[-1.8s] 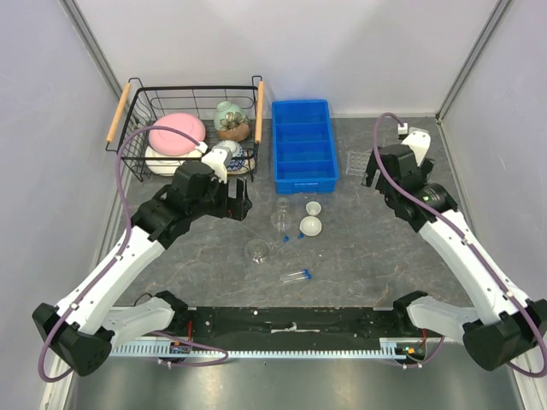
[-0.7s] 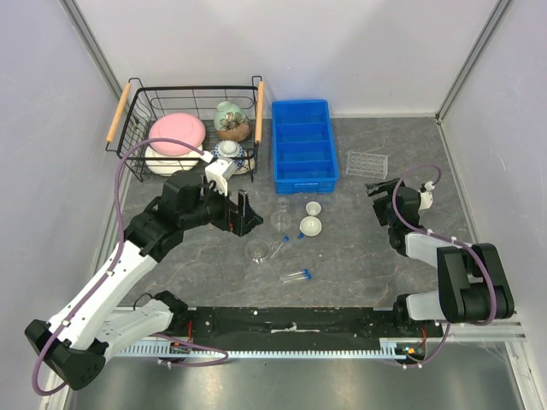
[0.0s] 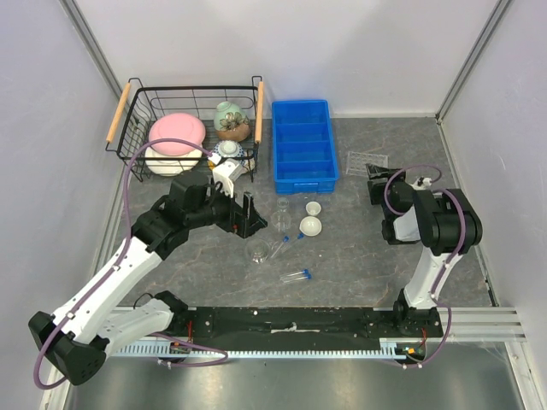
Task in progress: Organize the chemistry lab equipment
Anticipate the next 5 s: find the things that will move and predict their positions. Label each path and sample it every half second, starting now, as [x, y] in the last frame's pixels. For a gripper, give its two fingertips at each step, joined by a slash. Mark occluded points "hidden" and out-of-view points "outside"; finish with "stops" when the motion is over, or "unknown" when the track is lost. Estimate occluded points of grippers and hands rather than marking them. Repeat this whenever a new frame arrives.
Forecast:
clear test tube rack: [367, 164] [367, 164] [366, 161] [367, 157] [367, 156] [366, 180] [353, 223] [340, 251] stops
robot's left gripper: [245, 210]/[266, 222] [248, 211]/[269, 222] [248, 212]/[270, 223] [248, 213]/[269, 224] [247, 213]/[269, 224] [246, 213]/[267, 224] [246, 216]/[266, 228] [250, 220]/[268, 233] stops
robot's right gripper: [368, 165]/[370, 180] [366, 159]/[367, 173] [365, 159]/[365, 168] [365, 162]/[365, 162] [366, 162]/[366, 162] [369, 181]/[369, 181] [355, 230]/[355, 230] [344, 254]/[344, 254] [347, 257]/[348, 258] [352, 248]/[358, 253] [368, 200]/[379, 203]

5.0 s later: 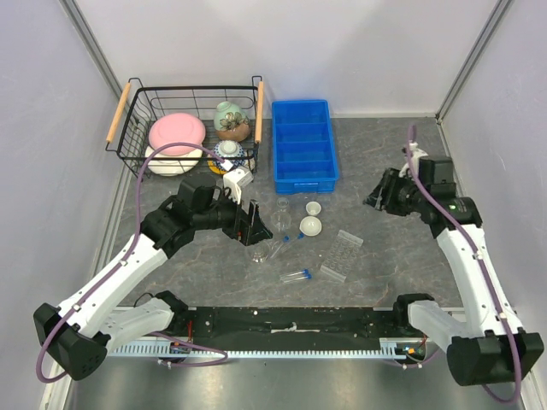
clear test tube rack: [342, 255] [342, 255] hidden hidden [351, 237] [351, 228] [349, 218] stops
robot's left gripper: [254, 222]/[272, 234] [250, 222]/[269, 234] [248, 224]/[266, 237] [248, 225]/[266, 238] [247, 225]/[266, 237] [247, 225]/[266, 237] [247, 226]/[265, 238] [249, 225]/[270, 238] [284, 240]/[304, 260] [278, 256]/[292, 267] [277, 264]/[290, 274]
robot's right gripper: [364, 201]/[375, 204] [315, 258]/[325, 255] [318, 285]/[328, 283] [330, 285]/[342, 283] [349, 269]/[361, 270] [366, 250]/[378, 253] [375, 233]/[386, 237] [384, 186]/[397, 190] [361, 168]/[375, 168] [349, 177]/[362, 176] [348, 185]/[361, 184]

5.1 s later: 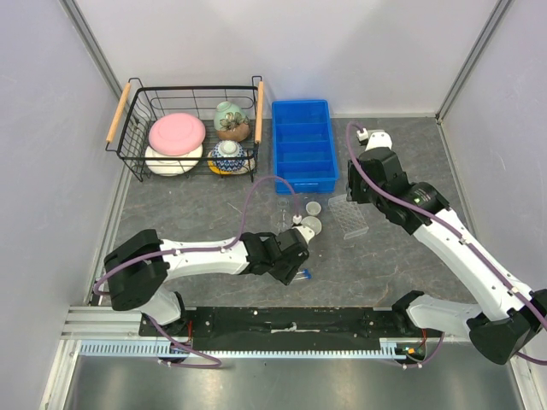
blue-capped test tube: [297, 278] [297, 278] [297, 276] hidden hidden hidden hidden hidden hidden [308, 275] [314, 277]
robot's left gripper: [279, 265]/[292, 276] [280, 270]/[291, 279] [282, 273]/[291, 280] [287, 274]/[296, 282] [287, 275]/[297, 284] [284, 281]/[295, 290] [288, 282]/[299, 291] [300, 283]/[301, 283] [295, 284]/[295, 284] [302, 282]/[302, 282] [310, 288]/[310, 288]
robot's right gripper: [348, 186]/[361, 185] [348, 190]/[361, 189] [348, 192]/[360, 190] [348, 193]/[360, 192] [348, 194]/[359, 192] [347, 196]/[358, 195] [349, 198]/[360, 196] [350, 199]/[361, 197] [352, 200]/[367, 199] [335, 212]/[347, 209] [333, 251]/[337, 244]

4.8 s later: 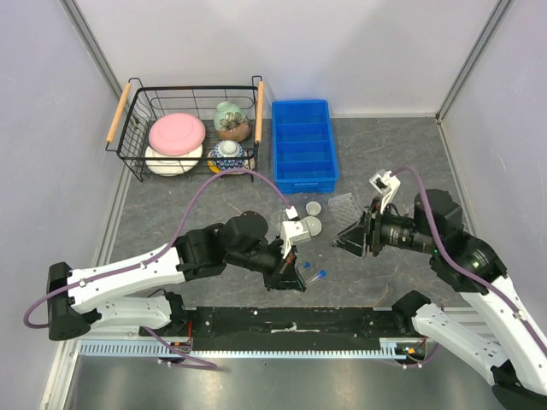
blue-capped test tube: [313, 279] [317, 272] [318, 268] [316, 265] [316, 262] [314, 255] [308, 246] hidden hidden hidden hidden
robot's left gripper: [306, 287]/[306, 287] [311, 277]/[311, 277] [313, 275]/[313, 275] [312, 269]/[312, 269] [312, 267]/[312, 267] [311, 267]/[311, 267] [300, 249]/[302, 269] [287, 244]/[296, 265] [278, 243]/[290, 263] [271, 239]/[287, 258] [271, 239]/[287, 258]
robot's right gripper: [331, 241]/[337, 235] [332, 262]/[334, 256] [330, 259]/[331, 254] [326, 256]/[328, 251] [322, 256]/[323, 252] [320, 252]/[320, 251] [312, 242]/[313, 241] [327, 207]/[329, 206] [346, 190]/[348, 190] [340, 189]/[342, 190] [338, 189]/[339, 189]

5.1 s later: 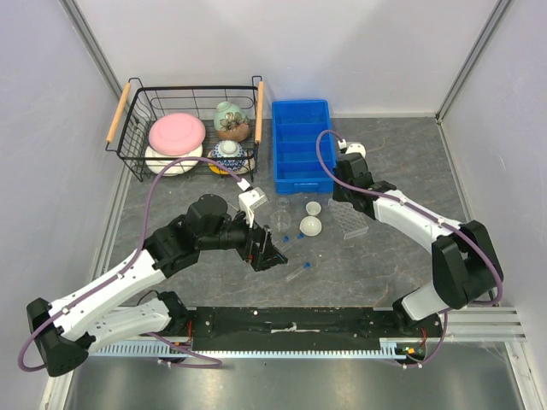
blue-capped test tube: [297, 272] [297, 272] [297, 272] [297, 272] [297, 272] [297, 272] hidden hidden hidden [309, 262] [309, 272]
robot's left gripper: [272, 239]/[287, 258] [272, 240]/[287, 259] [271, 240]/[287, 259] [272, 244]/[288, 262] [282, 261]/[299, 280] [278, 260]/[300, 277] [280, 269]/[299, 283] [295, 276]/[299, 279] [290, 281]/[290, 281] [304, 267]/[304, 267] [303, 277]/[303, 277]
robot's right gripper: [338, 190]/[339, 190] [337, 196]/[339, 196] [336, 196]/[338, 196] [331, 195]/[347, 194] [337, 179]/[367, 179] [342, 200]/[372, 199] [351, 202]/[380, 201] [351, 206]/[379, 205] [348, 210]/[375, 207] [320, 241]/[334, 231] [314, 255]/[321, 245]

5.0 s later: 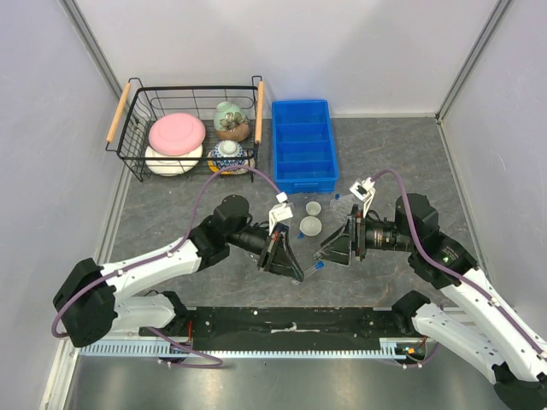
blue-capped test tube: [309, 272] [306, 266] [304, 266] [310, 250] hidden hidden hidden hidden hidden hidden hidden
robot's left gripper: [303, 277]/[303, 277] [303, 268]/[303, 268] [302, 270]/[302, 270] [303, 251]/[307, 264] [264, 225]/[286, 237] [257, 226]/[280, 238] stops
robot's right gripper: [314, 255]/[320, 245] [312, 259]/[315, 253] [310, 258]/[310, 257] [309, 249]/[310, 248] [337, 218]/[339, 217] [355, 209]/[357, 209] [342, 204]/[344, 204] [346, 203]/[347, 203] [340, 203]/[342, 203] stops

